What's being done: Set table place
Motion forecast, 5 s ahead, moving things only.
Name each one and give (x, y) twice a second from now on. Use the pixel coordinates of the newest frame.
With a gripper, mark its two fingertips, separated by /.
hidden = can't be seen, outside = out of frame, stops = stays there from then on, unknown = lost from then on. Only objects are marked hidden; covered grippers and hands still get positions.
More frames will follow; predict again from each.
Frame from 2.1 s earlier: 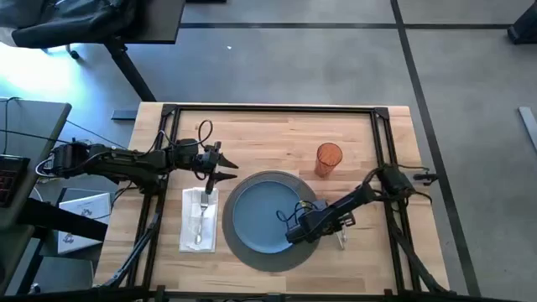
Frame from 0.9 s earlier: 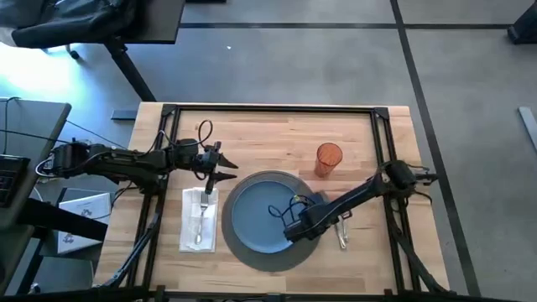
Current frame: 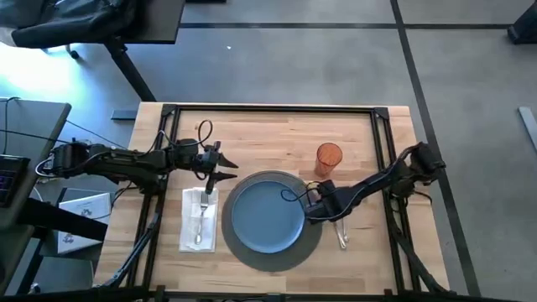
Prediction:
left gripper: (238, 168)/(237, 176) (238, 166)/(237, 174) (238, 166)/(237, 174) (238, 166)/(237, 174) (238, 166)/(237, 174) (238, 166)/(237, 174) (237, 172)/(235, 180) (230, 186)/(228, 195) (229, 200)/(227, 209) (230, 201)/(229, 206) (231, 197)/(230, 203)
right gripper: (330, 213)/(339, 211) (331, 213)/(339, 211) (330, 213)/(338, 211) (329, 213)/(335, 211) (326, 213)/(332, 211) (327, 213)/(333, 210) (321, 213)/(326, 205) (305, 214)/(308, 195) (305, 214)/(305, 200) (307, 206)/(307, 200) (311, 201)/(311, 191)

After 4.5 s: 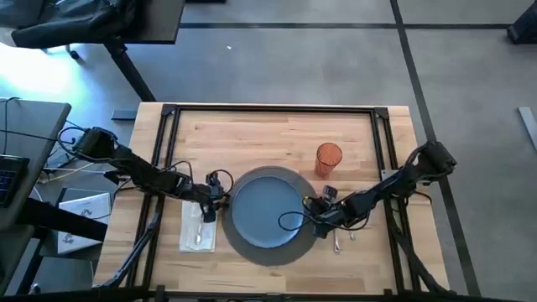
orange translucent cup: (327, 160) (327, 160) (327, 160) (327, 160) (327, 160) (330, 163) (335, 166) (340, 169) stops
left gripper: (230, 201)/(229, 206) (231, 197)/(230, 203) (233, 192)/(232, 201) (233, 190)/(232, 200) (233, 190)/(232, 200) (233, 190)/(232, 200) (233, 190)/(232, 200) (233, 190)/(232, 200) (230, 186)/(229, 192) (221, 179)/(220, 182) (219, 164)/(219, 166)
right gripper: (307, 206)/(307, 200) (311, 201)/(311, 191) (314, 195)/(315, 183) (317, 186)/(319, 172) (320, 176)/(322, 159) (324, 173)/(327, 156) (330, 176)/(332, 160) (333, 178)/(335, 161) (328, 178)/(330, 166) (328, 180)/(329, 176) (334, 182)/(334, 180)

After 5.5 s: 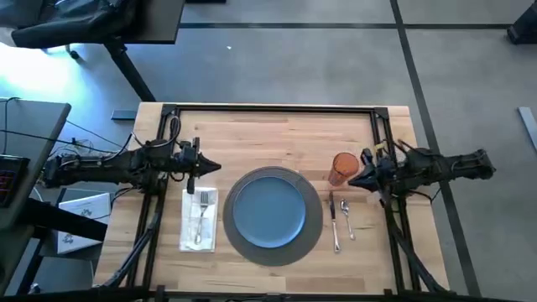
orange translucent cup: (342, 169) (342, 169) (342, 169) (339, 176) (336, 183) (335, 187) (339, 175) (344, 164) (347, 153) (347, 145) (343, 138)
small silver spoon: (347, 219) (347, 219) (347, 219) (341, 217) (335, 215) (331, 216) (330, 221) stops
left gripper: (222, 166)/(222, 168) (222, 170)/(222, 172) (218, 172)/(218, 174) (214, 171)/(214, 173) (210, 171)/(210, 173) (207, 171)/(207, 173) (206, 174)/(206, 176) (207, 175)/(207, 178) (206, 179)/(206, 180) (206, 182)/(206, 185) (215, 174)/(215, 176)
right gripper: (347, 184)/(348, 181) (347, 180)/(347, 178) (341, 185)/(341, 182) (340, 182)/(341, 180) (340, 180)/(341, 178) (340, 179)/(341, 176) (343, 179)/(344, 176) (344, 167)/(347, 159) (349, 161)/(352, 149) (354, 157)/(357, 144) (353, 151)/(358, 140)

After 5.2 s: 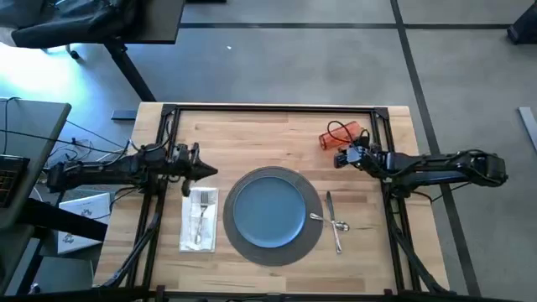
orange translucent cup: (341, 135) (338, 132) (337, 130) (337, 129) (331, 142) (325, 170) (336, 180) (343, 183) (338, 176) (326, 165) (316, 154)
left gripper: (218, 170)/(218, 172) (252, 155)/(251, 158) (274, 149)/(273, 152) (296, 144)/(295, 146) (300, 143)/(300, 145) (298, 147)/(297, 149) (297, 175)/(295, 178) (298, 181)/(296, 183) (299, 176)/(296, 179) (300, 165)/(298, 169) (301, 154)/(298, 159)
right gripper: (352, 149)/(358, 138) (348, 141)/(352, 128) (347, 138)/(349, 126) (345, 136)/(345, 124) (341, 138)/(340, 128) (336, 148)/(329, 137) (340, 168)/(333, 161) (354, 180)/(349, 171) (352, 177)/(349, 166) (341, 167)/(338, 155) (330, 157)/(328, 144)

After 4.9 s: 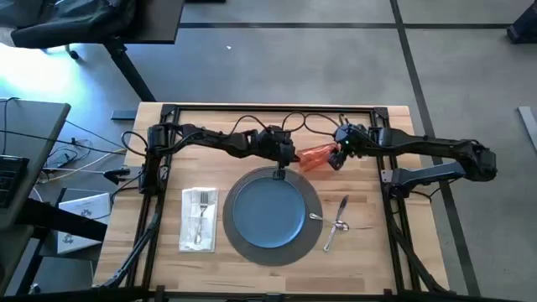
orange translucent cup: (317, 156) (309, 145) (305, 137) (305, 137) (305, 137) (304, 140) (301, 146) (299, 151) (301, 154) stops
left gripper: (301, 157)/(299, 161) (300, 145)/(297, 151) (299, 136)/(295, 143) (299, 133)/(296, 139) (299, 130)/(296, 134) (299, 132)/(295, 135) (298, 136)/(294, 139) (298, 140)/(293, 143) (301, 144)/(296, 147) stops
right gripper: (332, 159)/(330, 147) (323, 148)/(320, 135) (319, 140)/(316, 128) (325, 139)/(321, 129) (330, 138)/(326, 129) (327, 143)/(323, 134) (320, 150)/(316, 142) (319, 156)/(314, 148) (316, 159)/(313, 151) (314, 159)/(311, 152) (319, 159)/(315, 153)

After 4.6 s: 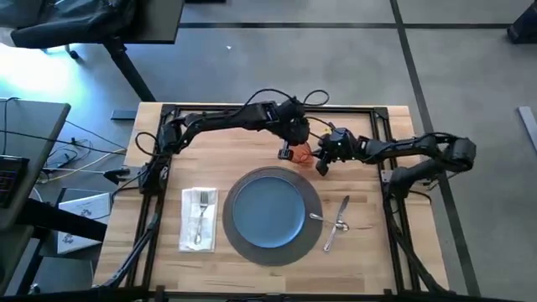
right gripper: (314, 159)/(310, 153) (317, 159)/(314, 153) (309, 162)/(311, 152) (308, 160)/(311, 150) (308, 160)/(312, 149) (315, 157)/(316, 147) (320, 154)/(318, 147) (308, 161)/(312, 154) (306, 162)/(310, 154) (311, 158)/(315, 152) (324, 154)/(322, 149)

